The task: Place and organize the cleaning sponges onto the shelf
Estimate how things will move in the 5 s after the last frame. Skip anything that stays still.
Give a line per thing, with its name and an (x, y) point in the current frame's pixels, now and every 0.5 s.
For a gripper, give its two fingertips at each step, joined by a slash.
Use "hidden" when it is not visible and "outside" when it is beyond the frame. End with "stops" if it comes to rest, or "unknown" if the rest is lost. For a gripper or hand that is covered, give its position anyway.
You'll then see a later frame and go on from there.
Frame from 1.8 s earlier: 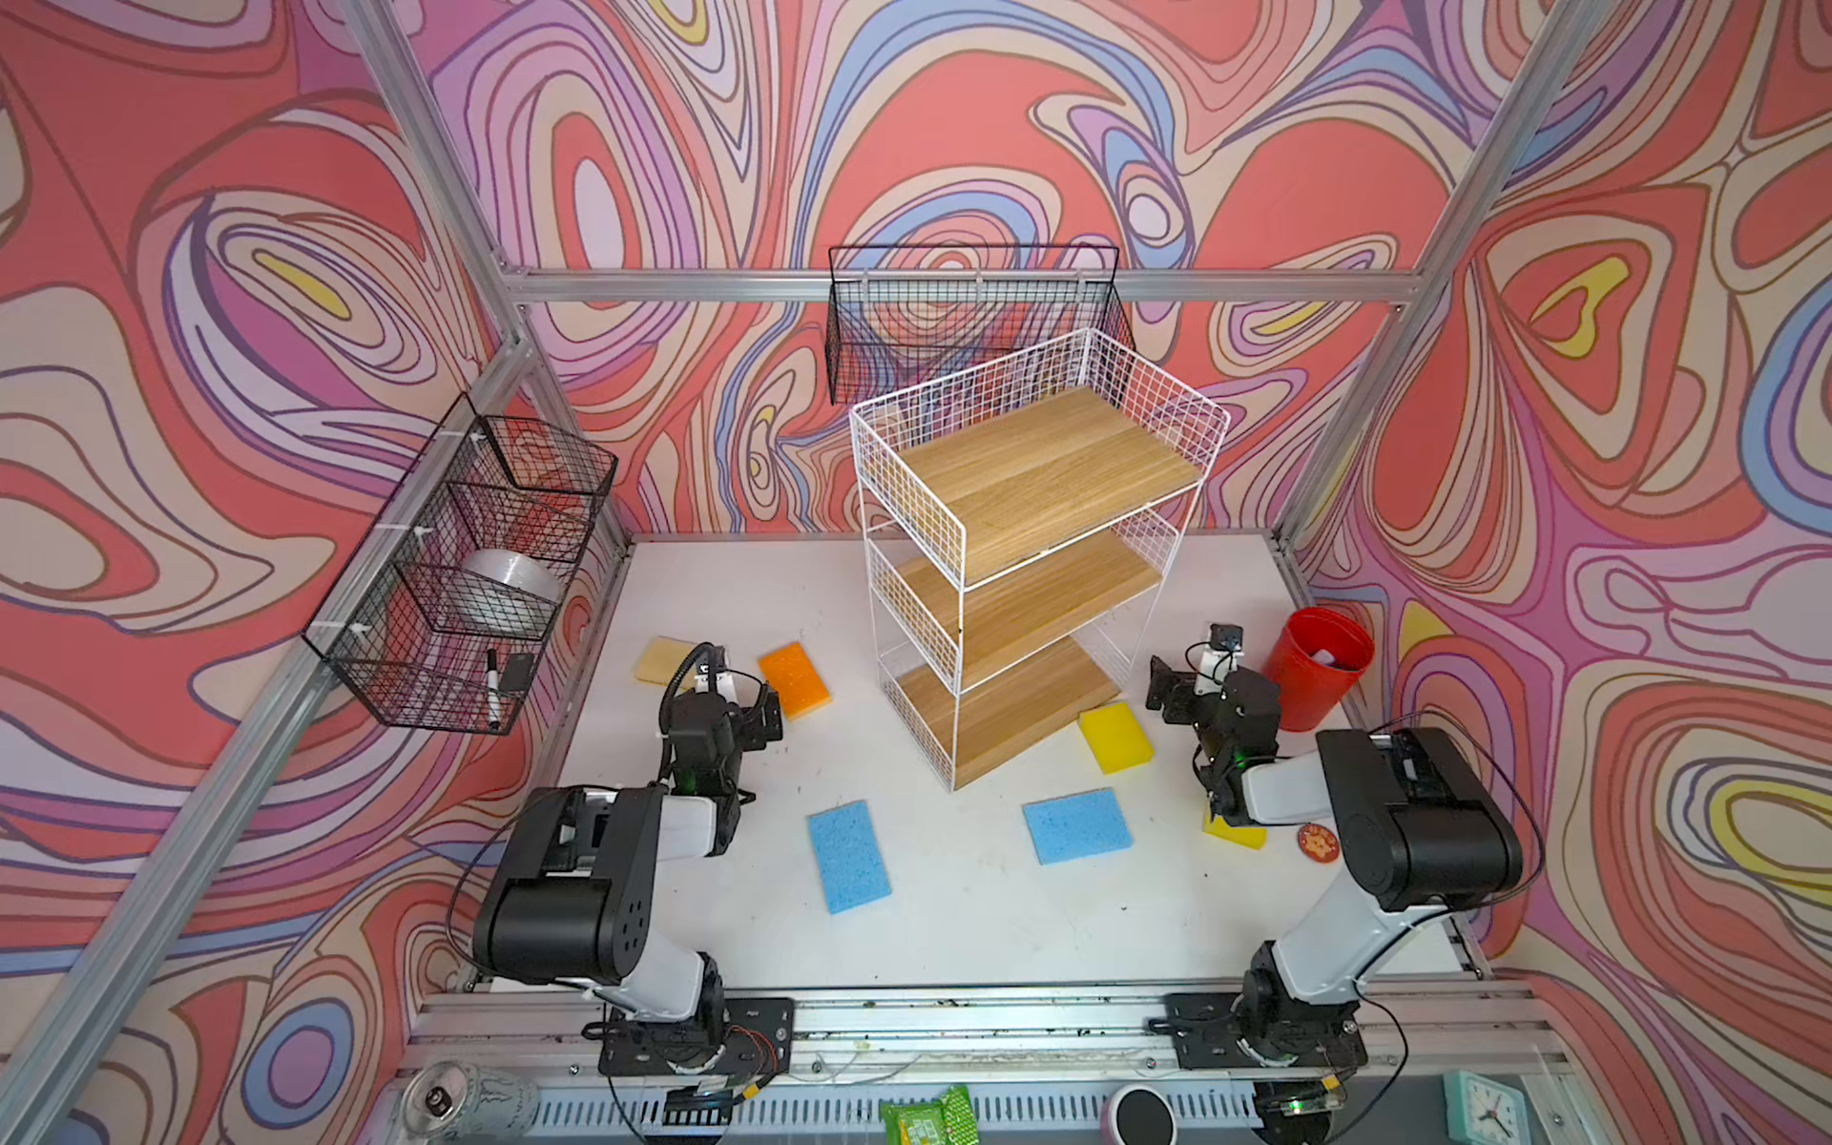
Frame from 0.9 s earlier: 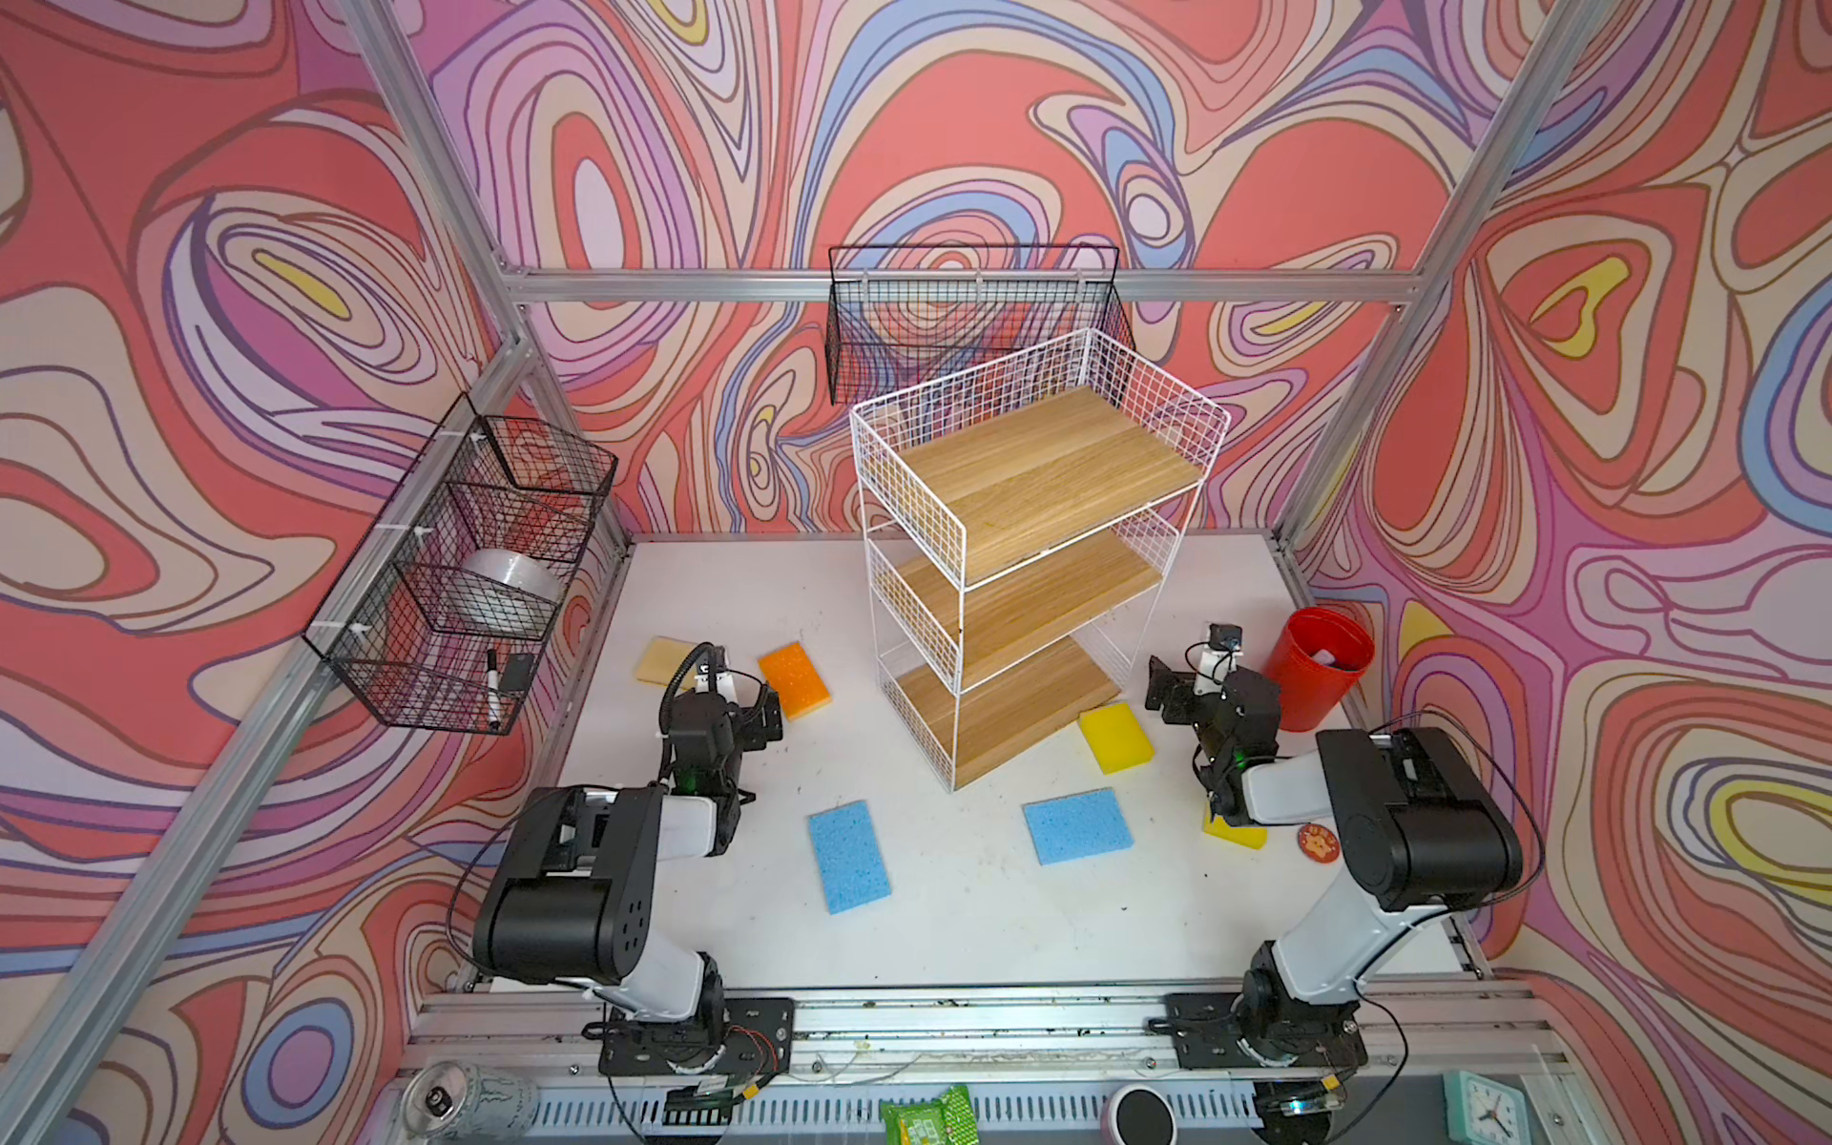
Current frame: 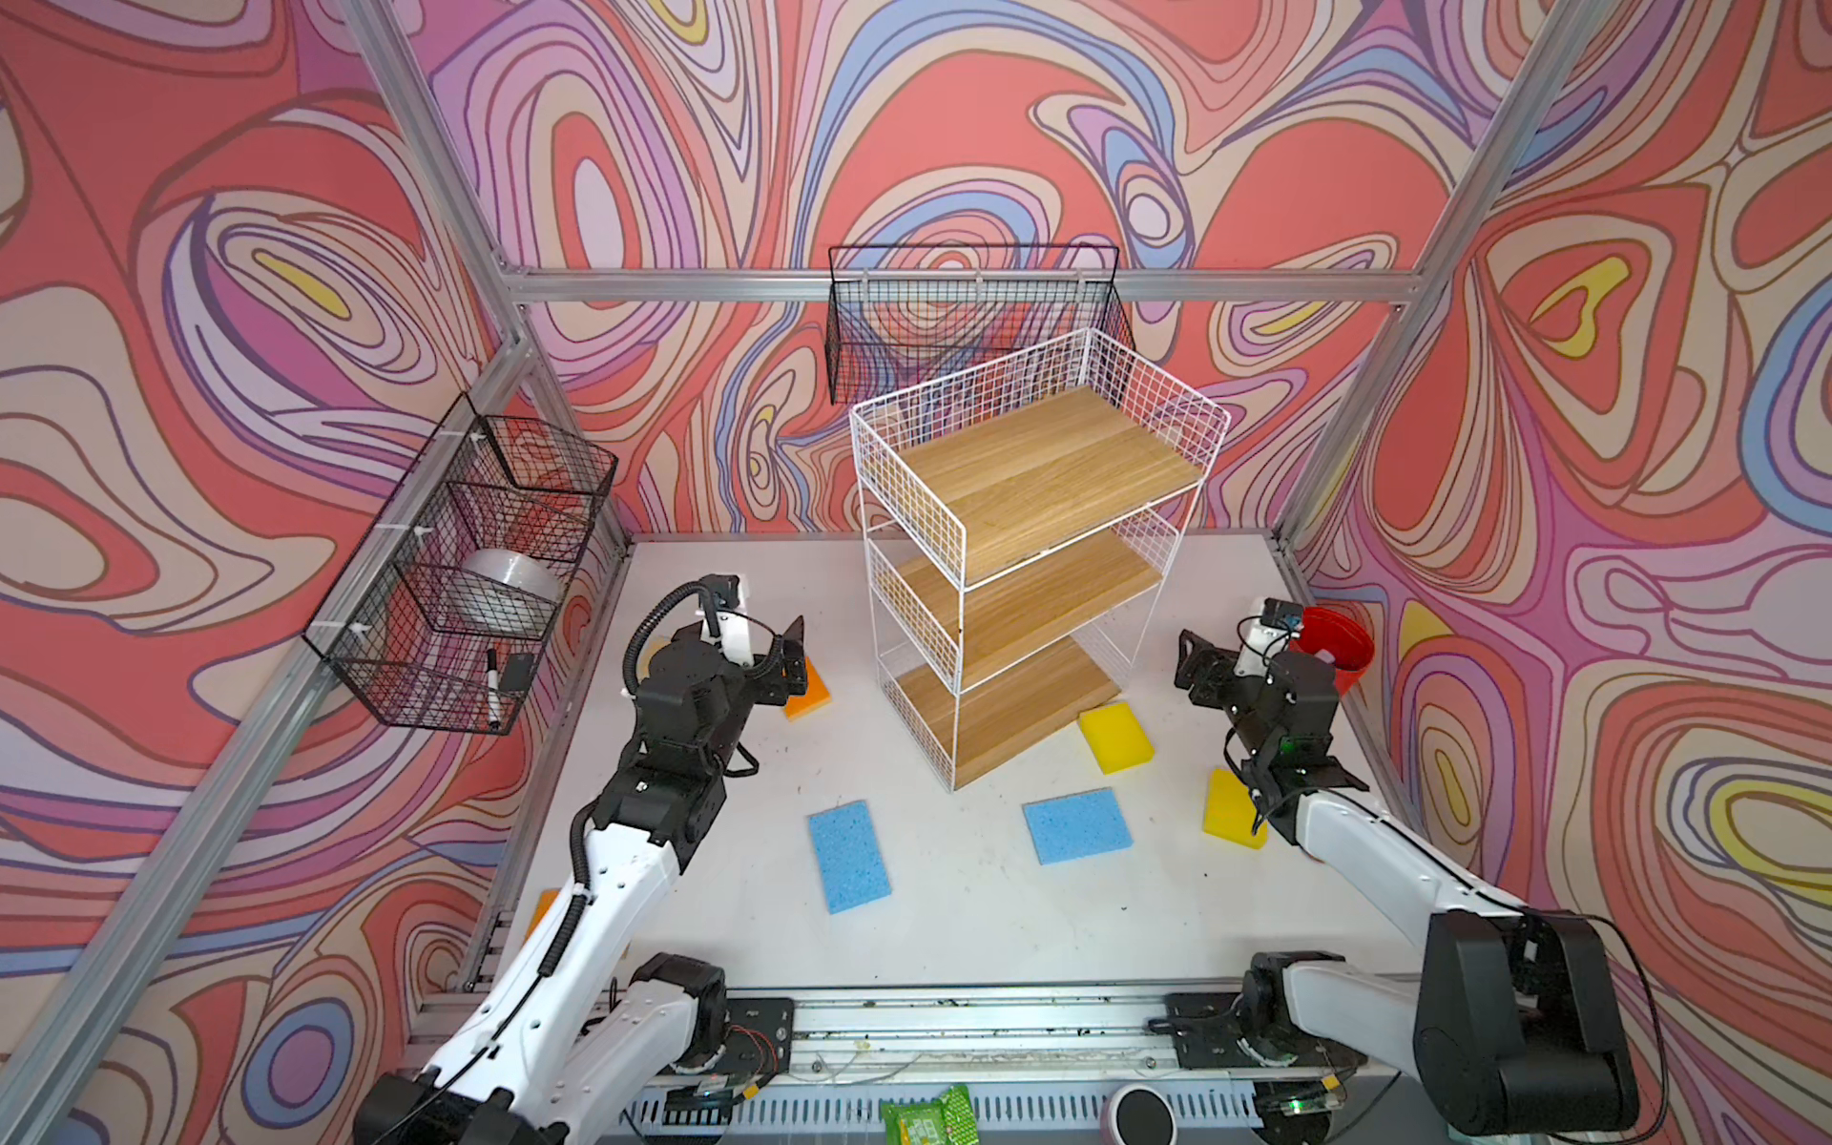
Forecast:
white wire shelf with wooden tiers: (1028, 544) (1028, 544) (1028, 544) (1019, 540) (1011, 536) (995, 531) (963, 520) (969, 508) stops
robot's left gripper: (730, 615)/(801, 622) (879, 662)/(937, 690) (914, 614)/(976, 643) (930, 599)/(972, 616) (943, 590)/(969, 600) (875, 561)/(902, 565) (817, 529)/(840, 528) (835, 509)/(857, 507) (837, 502)/(863, 499) (838, 502)/(887, 500) (839, 505)/(888, 503)
robot's right gripper: (1183, 633)/(1238, 643) (1163, 584)/(1208, 585) (1153, 547)/(1189, 545) (1162, 515)/(1182, 511) (1168, 512)/(1173, 511) (1134, 520)/(1136, 519) (1083, 538)/(1085, 537) (1097, 529)/(1098, 528) (1093, 525)/(1095, 524) (1085, 522)/(1107, 518) (1095, 511)/(1111, 508)

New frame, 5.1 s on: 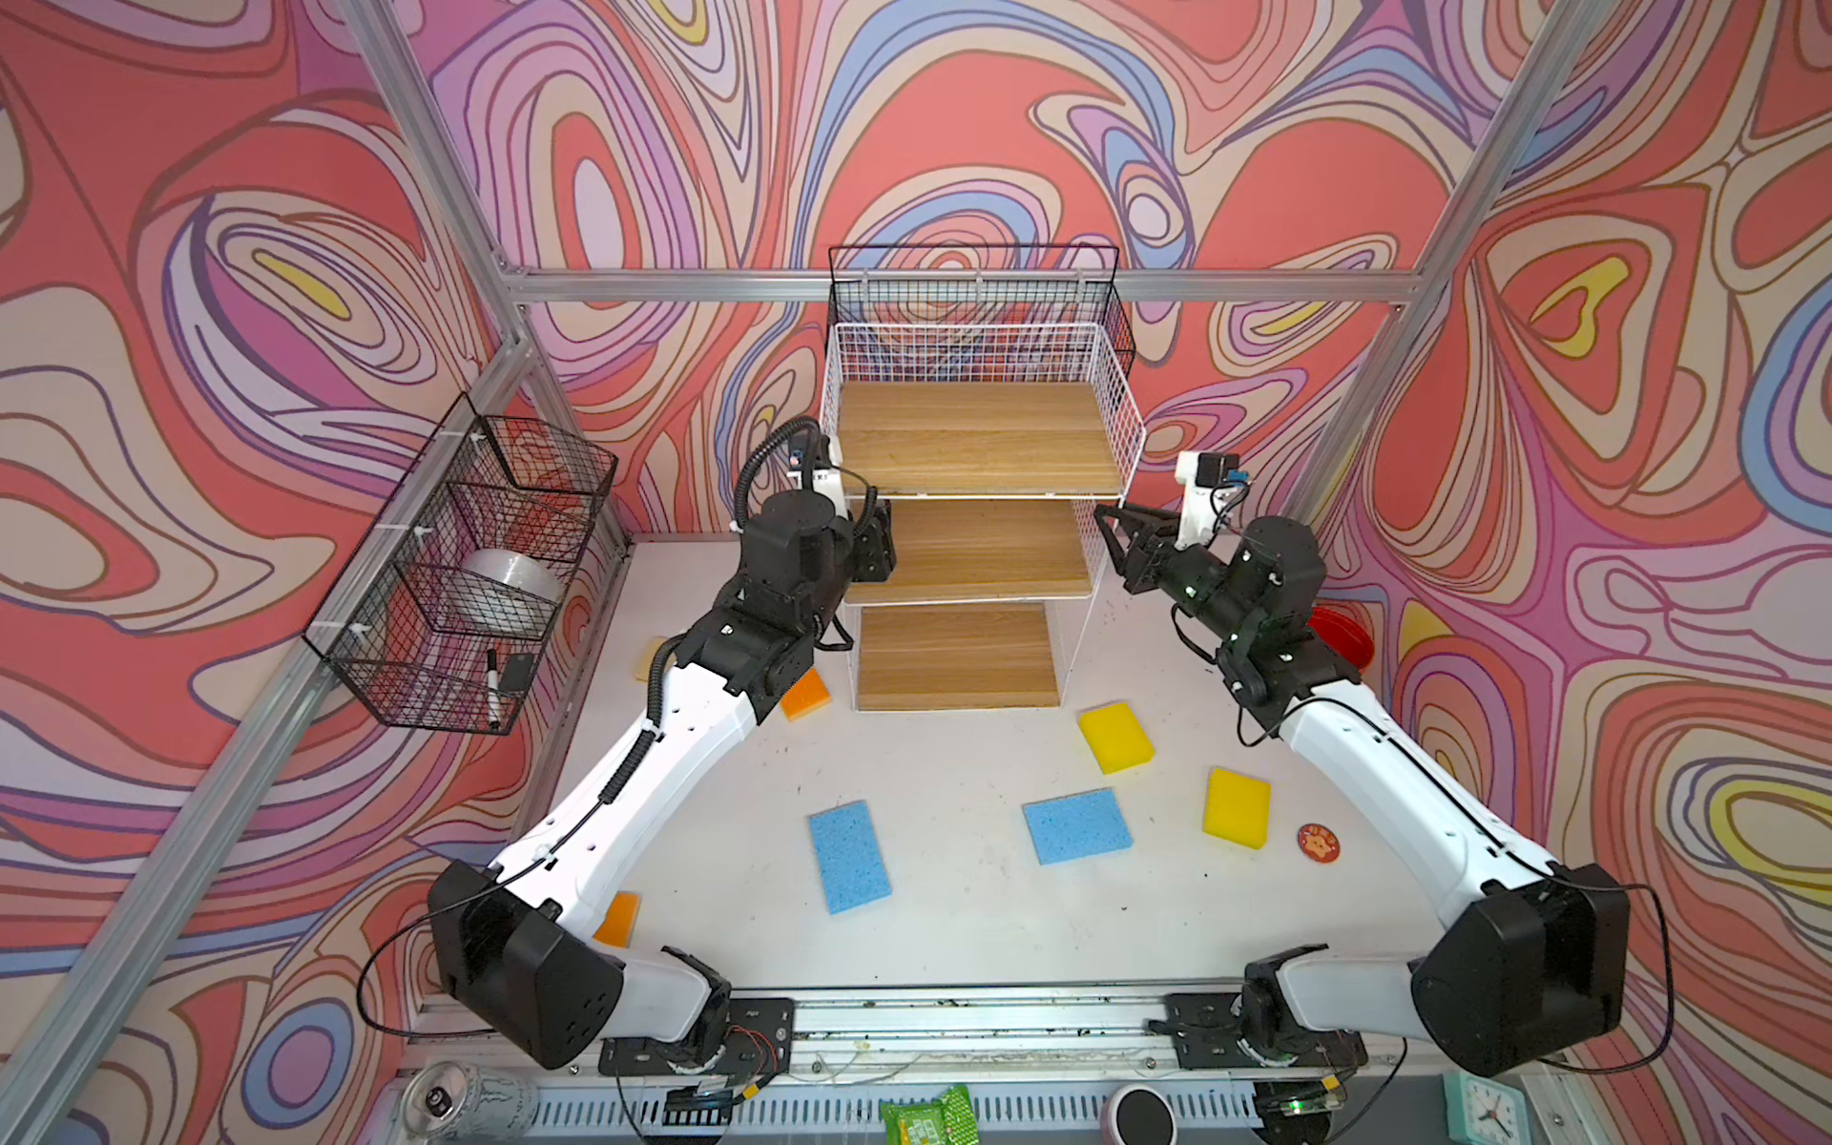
blue sponge: (847, 856) (847, 856) (847, 856) (847, 856) (847, 856) (847, 856) (847, 856) (847, 856) (855, 847) (868, 833) (899, 796)
robot's left gripper: (839, 503)/(889, 501) (840, 502)/(882, 502) (817, 504)/(900, 505) (777, 525)/(864, 523) (754, 670)/(829, 664) (772, 781)/(842, 772) (802, 835)/(823, 830) (812, 859)/(827, 855) (821, 861)/(828, 859) (831, 855)/(832, 855) (883, 793)/(883, 793)
robot's right gripper: (1097, 508)/(1111, 506) (1101, 499)/(1107, 498) (1083, 505)/(1127, 498) (1113, 506)/(1172, 494) (1142, 577)/(1200, 576) (1111, 702)/(1163, 715) (1077, 746)/(1115, 754) (1055, 748)/(1087, 751) (1036, 760)/(1067, 760) (1029, 760)/(1059, 760) (1006, 776)/(1023, 776)

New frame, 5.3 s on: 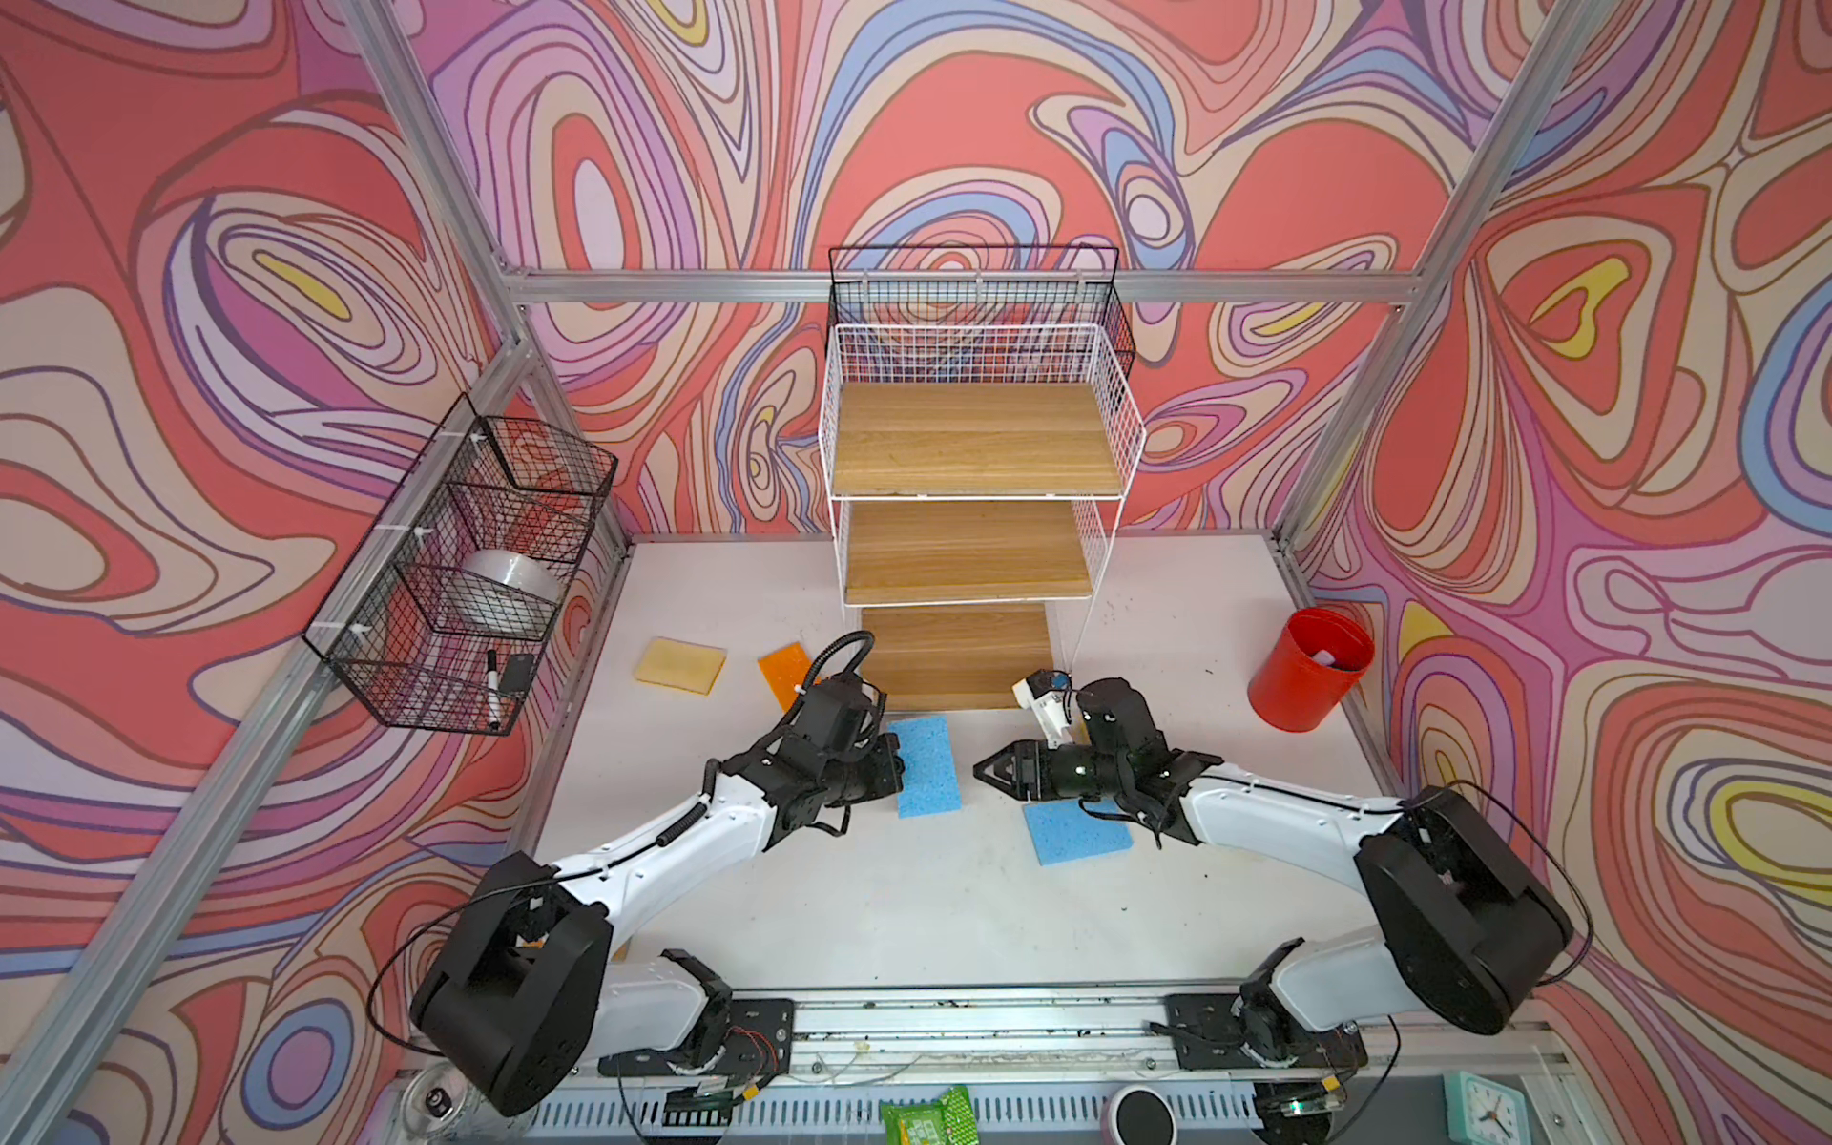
blue sponge: (925, 764) (932, 758) (936, 753) (954, 748) (978, 740) (990, 718) (1002, 696) (1011, 676) (1016, 673) (1028, 664) (1030, 664)
robot's left gripper: (902, 765)/(902, 765) (910, 761)/(910, 760) (915, 747)/(916, 747) (922, 746)/(922, 745) (956, 738)/(956, 738) (969, 720)/(970, 720) (986, 698)/(986, 697) (992, 677)/(992, 676) (998, 673)/(998, 673) (1008, 663)/(1009, 662) (1013, 660)/(1013, 660)
robot's right gripper: (973, 771)/(991, 770) (949, 767)/(963, 766) (947, 762)/(958, 762) (971, 730)/(1002, 725) (1069, 695)/(1102, 696) (1085, 696)/(1120, 694) stops

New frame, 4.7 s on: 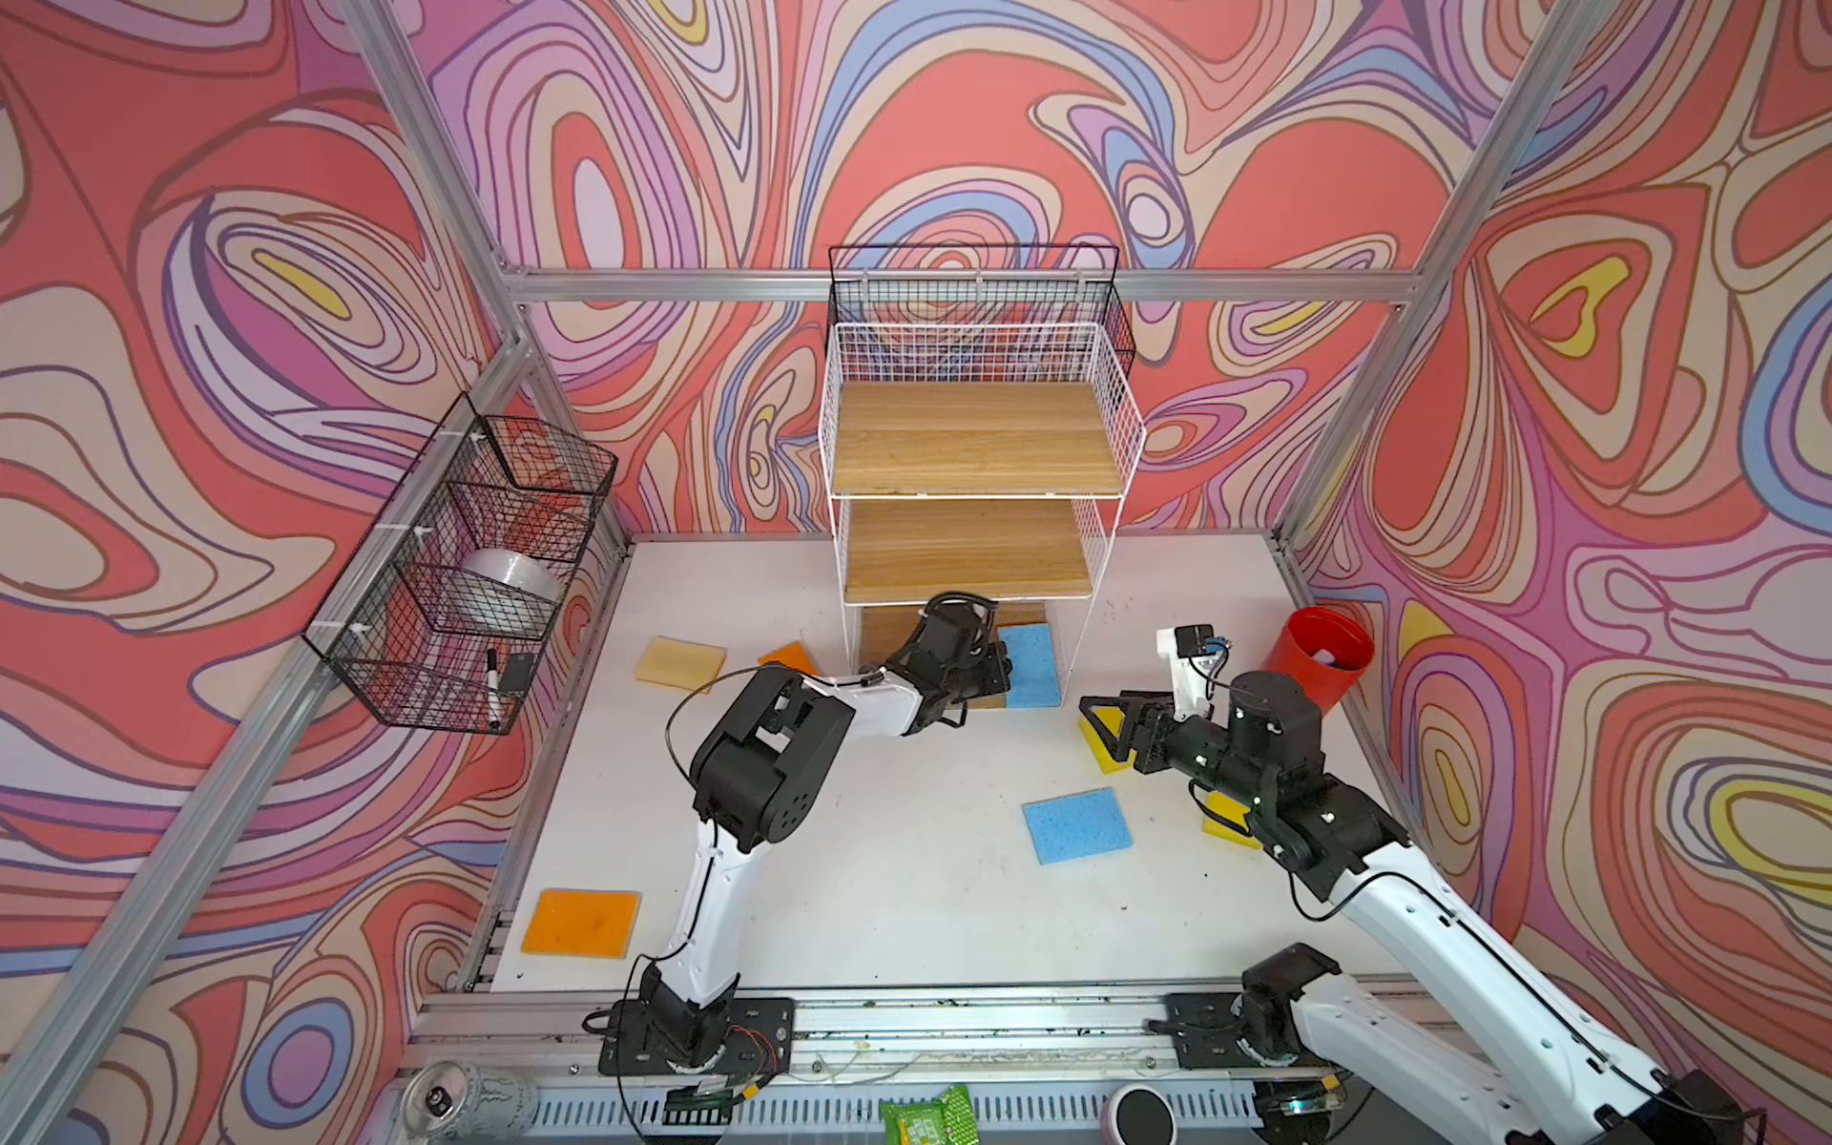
robot's left gripper: (1010, 664)/(1011, 664) (1014, 658)/(1014, 658) (998, 661)/(1030, 655) (983, 668)/(1027, 660) (969, 693)/(1014, 687) (972, 743)/(1014, 746) (947, 775)/(997, 783) (936, 792)/(986, 797) stops
robot's right gripper: (1082, 702)/(1118, 697) (1082, 702)/(1118, 697) (1082, 702)/(1118, 697) (1080, 704)/(1116, 698) (1081, 708)/(1117, 703) (1097, 758)/(1137, 766) (1095, 806)/(1136, 827) (1089, 806)/(1135, 827) (1069, 794)/(1114, 810) stops

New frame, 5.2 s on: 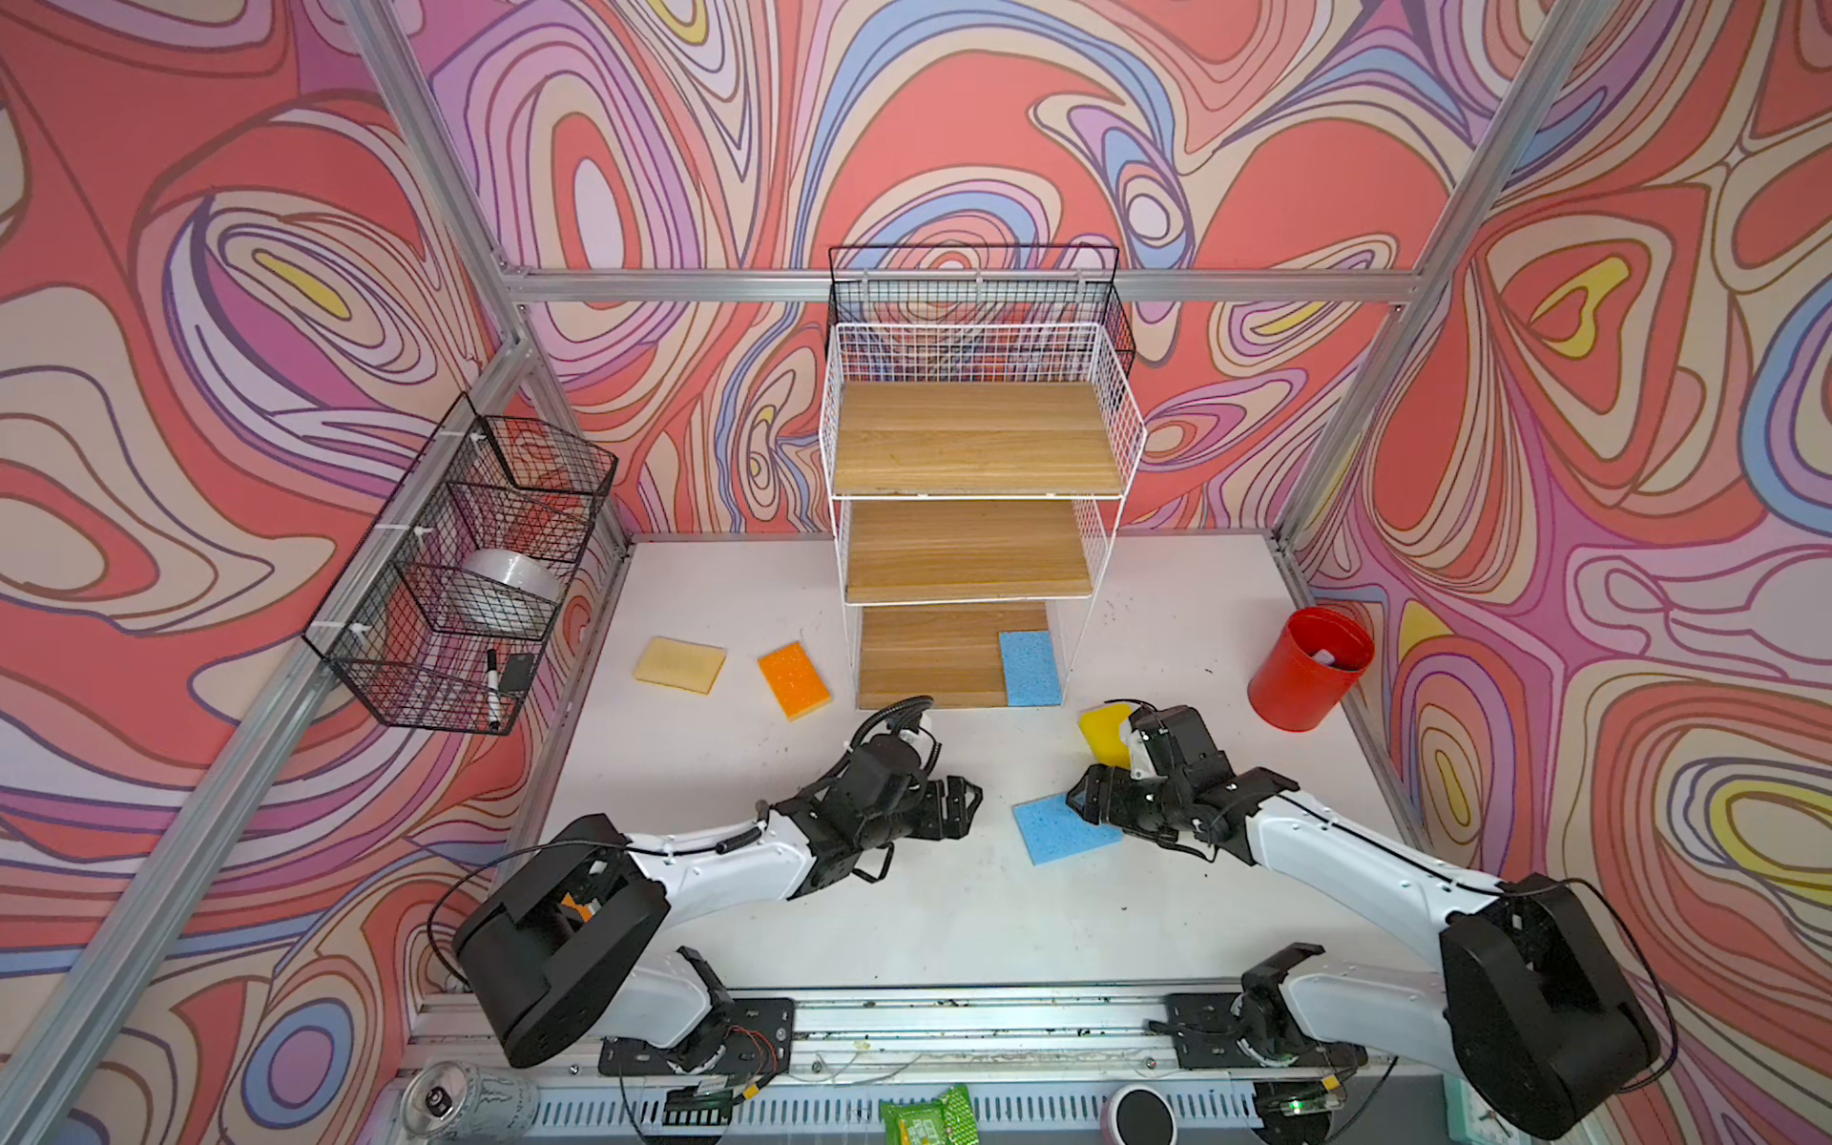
blue sponge: (1065, 824) (1053, 824) (1007, 816) (960, 806) (948, 807) (950, 807) stops
robot's left gripper: (928, 791)/(980, 795) (929, 792)/(980, 793) (900, 793)/(948, 791) (867, 825)/(911, 822) (887, 823)/(908, 821) (908, 816)/(931, 813) (914, 810)/(939, 807) (915, 812)/(938, 809) (913, 817)/(935, 814) (924, 814)/(934, 813) (937, 800)/(938, 800)
robot's right gripper: (1068, 799)/(1115, 814) (1052, 808)/(1096, 820) (994, 841)/(1036, 845) (933, 860)/(974, 855) (940, 828)/(980, 820) (986, 795)/(1030, 787) (1014, 778)/(1060, 774) stops

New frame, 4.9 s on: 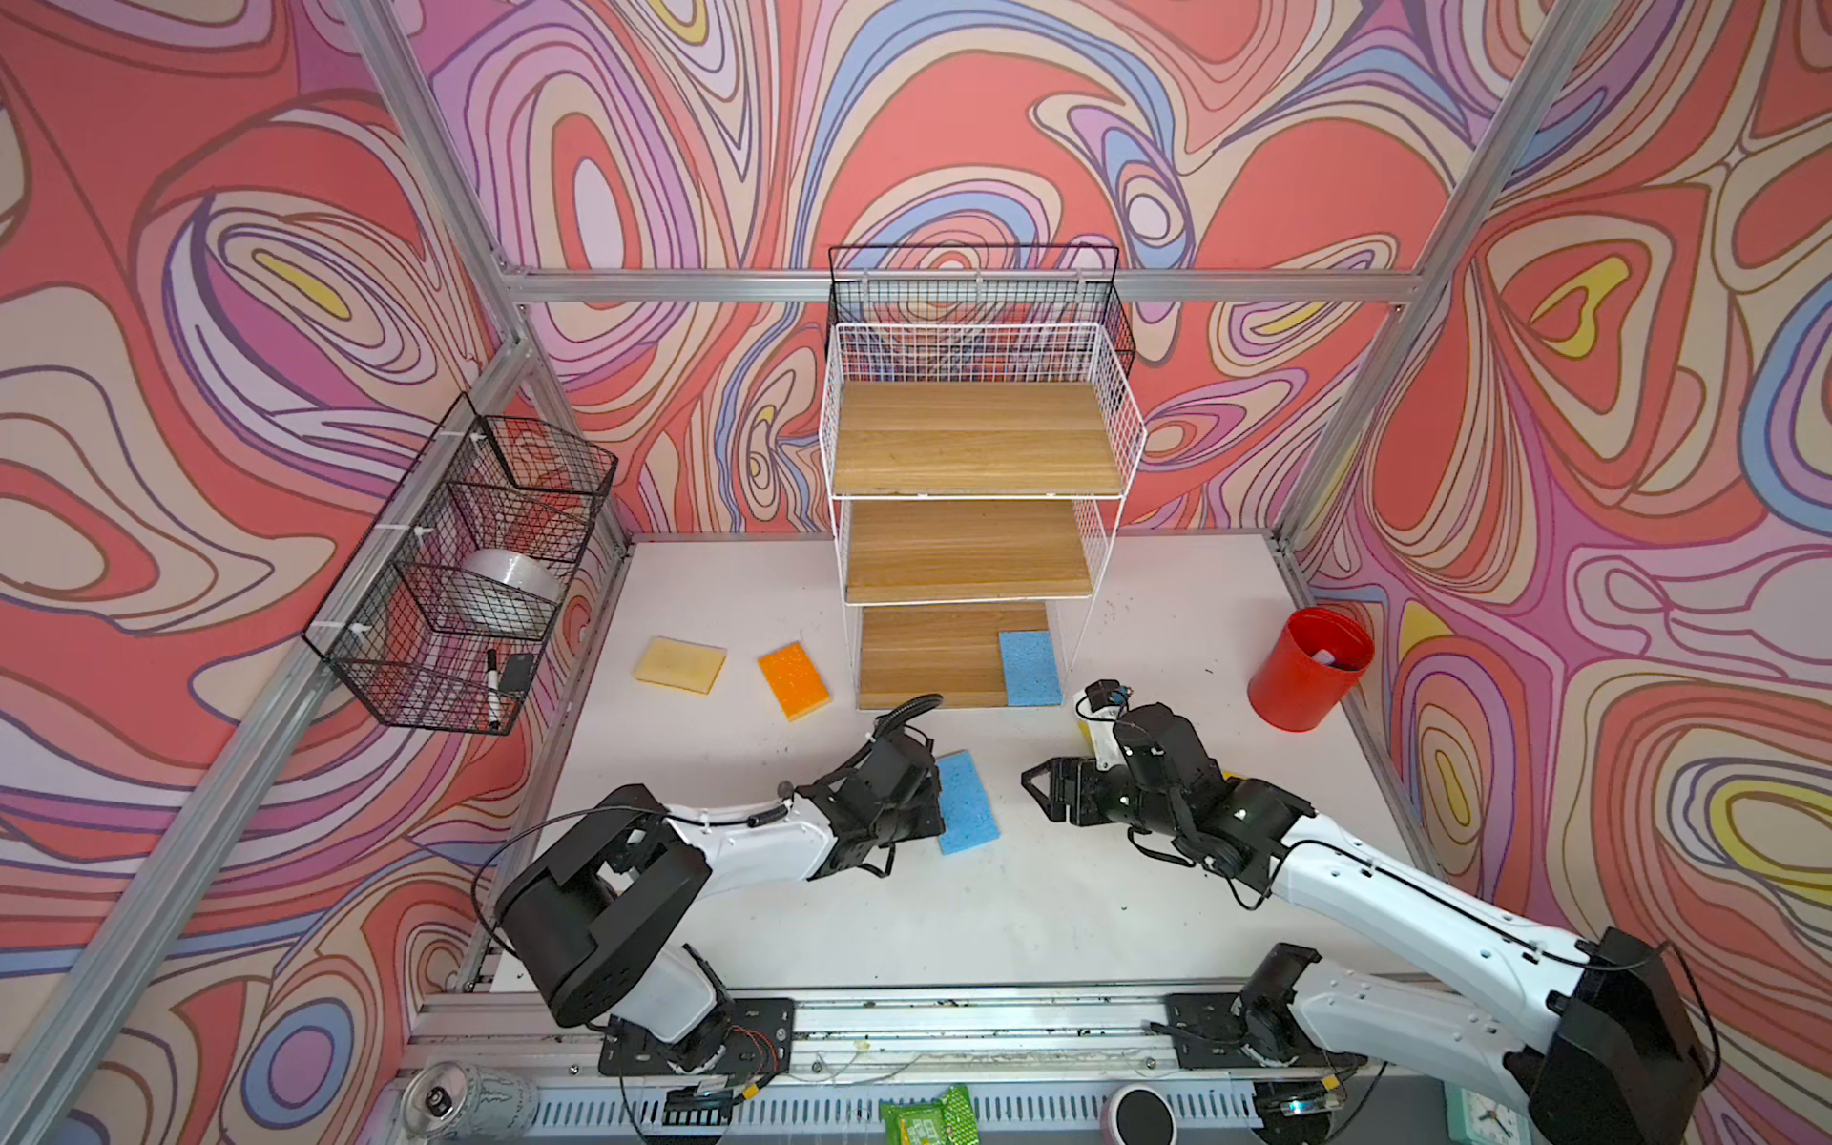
blue sponge: (959, 801) (953, 770) (958, 724) (975, 697) (982, 684) stops
robot's left gripper: (934, 804)/(935, 804) (931, 772)/(931, 772) (937, 723)/(937, 723) (958, 690)/(959, 690) (964, 678)/(964, 678) (965, 671)/(965, 671) (947, 670)/(947, 670) (952, 658)/(953, 658) (962, 664)/(962, 664) (945, 665)/(977, 666) (937, 672)/(968, 673)
robot's right gripper: (1024, 778)/(1070, 774) (1032, 770)/(1077, 767) (1046, 770)/(1090, 769) (1058, 761)/(1103, 763) stops

